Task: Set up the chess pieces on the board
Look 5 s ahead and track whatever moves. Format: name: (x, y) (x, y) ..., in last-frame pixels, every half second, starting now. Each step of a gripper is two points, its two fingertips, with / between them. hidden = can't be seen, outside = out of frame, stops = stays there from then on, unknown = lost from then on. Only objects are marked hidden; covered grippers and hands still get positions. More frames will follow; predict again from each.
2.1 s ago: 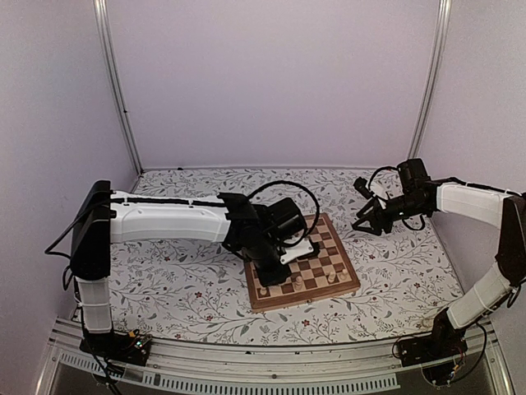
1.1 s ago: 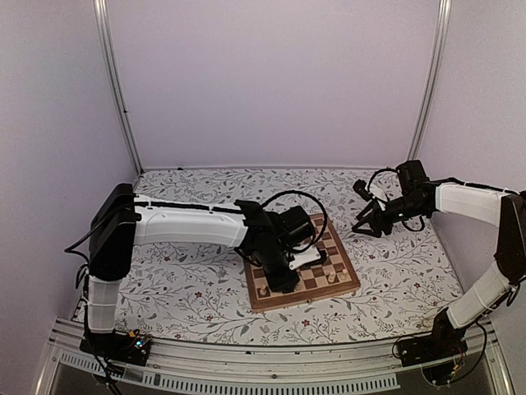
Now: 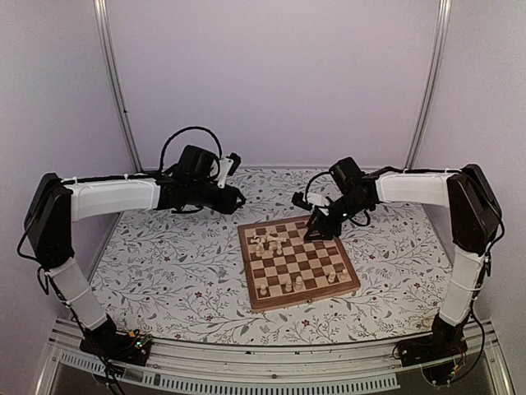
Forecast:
white pawn: (300, 240) (300, 240) (299, 240) (325, 248) (334, 260) (337, 264) stops
robot's left gripper: (233, 197)/(244, 201) (236, 183)/(248, 186) (237, 183)/(248, 187) (238, 184)/(249, 187) (237, 184)/(249, 188) (237, 184)/(248, 188) (237, 184)/(249, 188) (237, 183)/(249, 187) (260, 204)/(270, 211) (256, 235)/(267, 244) (251, 246)/(260, 254)
robot's right gripper: (306, 238)/(308, 227) (302, 243)/(303, 235) (300, 239)/(301, 237) (324, 245)/(324, 242) (335, 257)/(335, 255) (338, 262)/(338, 260) (338, 262)/(338, 260) (338, 266)/(339, 260) (341, 234)/(344, 225) stops

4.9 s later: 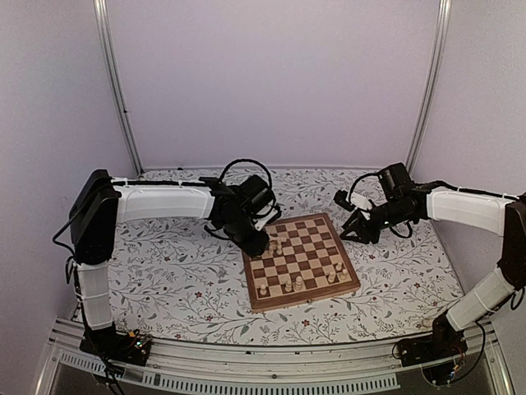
white knight: (259, 251) (257, 250) (256, 248) (268, 269) (275, 284) (276, 288) stops
robot's left gripper: (251, 244)/(261, 252) (254, 247)/(260, 251) (253, 247)/(255, 248) (276, 268)/(278, 270) (276, 281)/(277, 284) (275, 286)/(278, 291) (276, 260)/(283, 270) (265, 236)/(275, 244) (269, 245)/(275, 251) (271, 248)/(273, 250) (279, 255)/(281, 257)

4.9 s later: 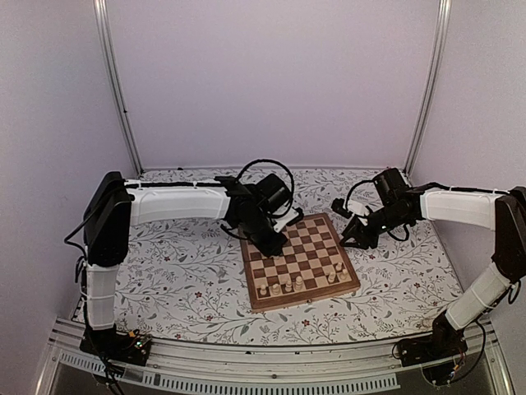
robot's left gripper: (277, 252)/(279, 254) (287, 266)/(288, 268) (285, 272)/(287, 274) (281, 272)/(287, 279) (267, 235)/(276, 244) (259, 237)/(268, 245) (259, 243)/(266, 249) (258, 249)/(261, 251) (258, 270)/(259, 272) (262, 278)/(263, 280) (259, 274)/(265, 282)

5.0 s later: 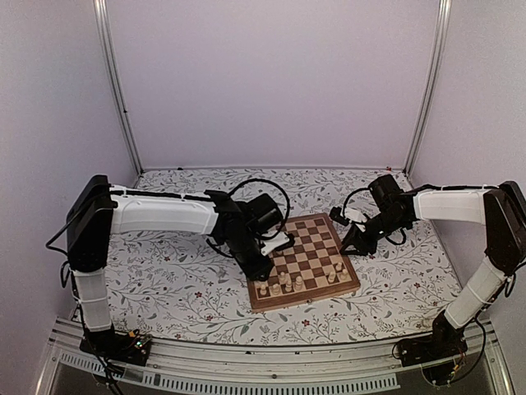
white pawn: hidden (279, 249) (279, 249) (279, 249) hidden (269, 267) (271, 274) (271, 278) stops
robot's left gripper: (260, 272)/(266, 280) (272, 238)/(281, 248) (272, 241)/(281, 248) (275, 245)/(281, 249) (265, 249)/(267, 251) (269, 261)/(271, 263) (273, 272)/(275, 274) (273, 276)/(275, 278) (272, 276)/(277, 281) (281, 235)/(290, 242) (277, 236)/(287, 244)

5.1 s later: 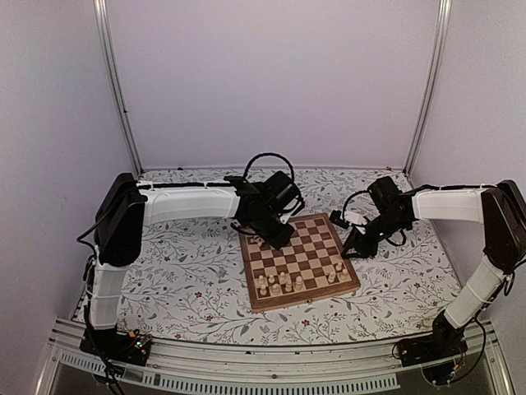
white pawn: hidden hidden hidden (288, 265) (292, 272) (294, 274) stops
robot's left gripper: (276, 236)/(286, 243) (276, 242)/(283, 247) (279, 245)/(282, 247) (288, 259)/(290, 261) (294, 270)/(295, 272) (297, 270)/(299, 272) (295, 271)/(299, 275) (291, 257)/(299, 265) (253, 214)/(262, 220) (250, 222)/(259, 226) (248, 217)/(257, 219)
robot's right gripper: (343, 256)/(345, 247) (343, 256)/(345, 247) (343, 256)/(345, 247) (343, 256)/(345, 248) (343, 256)/(345, 247) (343, 256)/(345, 248) (343, 256)/(345, 248) (343, 256)/(345, 247) (333, 220)/(336, 211) (292, 237)/(294, 227) (282, 243)/(284, 233)

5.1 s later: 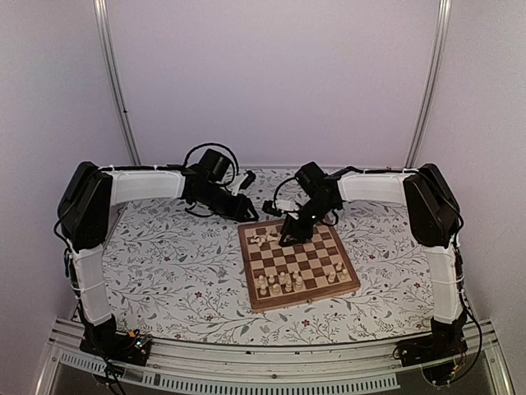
white king: (278, 239) (278, 239) (279, 238) (282, 236) (286, 237) (289, 235) (290, 231) (288, 230) (288, 230) (294, 219) (307, 189)
slender white chess piece: (263, 240) (264, 241) (267, 242) (271, 244) stops
robot's left gripper: (249, 218)/(257, 219) (253, 222)/(259, 222) (258, 229)/(264, 230) (264, 239)/(271, 240) (266, 239)/(273, 240) (279, 233)/(284, 232) (281, 234)/(284, 232) (283, 236)/(285, 235) (284, 235)/(286, 234) (283, 219)/(285, 218) (304, 190)/(306, 190)
robot's right gripper: (281, 244)/(283, 234) (282, 242)/(282, 239) (288, 239)/(288, 236) (288, 240)/(289, 237) (295, 246)/(295, 242) (299, 235)/(299, 232) (298, 235)/(298, 232) (296, 233)/(296, 230) (295, 235)/(295, 231) (311, 191)/(314, 184) (311, 172)/(310, 172)

